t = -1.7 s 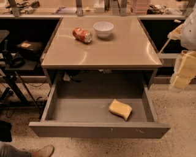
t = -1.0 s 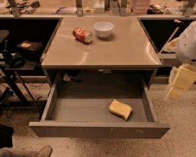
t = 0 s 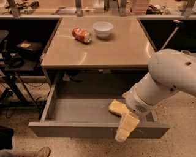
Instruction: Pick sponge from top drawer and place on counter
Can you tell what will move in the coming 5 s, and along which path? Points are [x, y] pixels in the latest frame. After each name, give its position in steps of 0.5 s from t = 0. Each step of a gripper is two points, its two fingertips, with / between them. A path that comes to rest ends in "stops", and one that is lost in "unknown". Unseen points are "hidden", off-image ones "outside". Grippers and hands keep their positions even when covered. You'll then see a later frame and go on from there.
robot gripper with yellow fingers: [119, 140]/[123, 96] [121, 134]/[126, 92] [118, 115]/[125, 79] [115, 98]/[124, 67] [116, 107]/[127, 77] [111, 115]/[124, 85] [110, 118]/[124, 88] [111, 114]/[124, 86] [112, 101]/[124, 77] [115, 104]/[127, 81] [116, 114]/[128, 90]

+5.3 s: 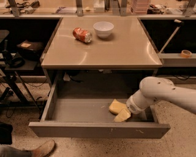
yellow sponge: [120, 109] [120, 109] [120, 109] [121, 109] [123, 107] [122, 101] [129, 84] [136, 68] [125, 55] [108, 46] [99, 43]
robot gripper with yellow fingers: [116, 122]/[129, 98] [113, 122]/[126, 100] [115, 120]/[126, 102] [117, 118]/[125, 103] [120, 114]/[124, 105] [121, 107]/[124, 98] [128, 91]/[132, 82] [135, 75]/[139, 65] [124, 60]/[128, 52] [108, 50]/[111, 43] [98, 47]/[101, 40]

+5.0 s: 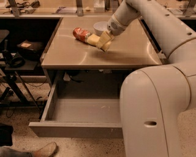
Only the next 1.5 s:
yellow sponge: [99, 43] [110, 50] [114, 54] [114, 54]
robot gripper with yellow fingers: [98, 47]/[101, 40] [109, 55]/[113, 47] [113, 59]/[116, 51] [113, 59]/[116, 51]

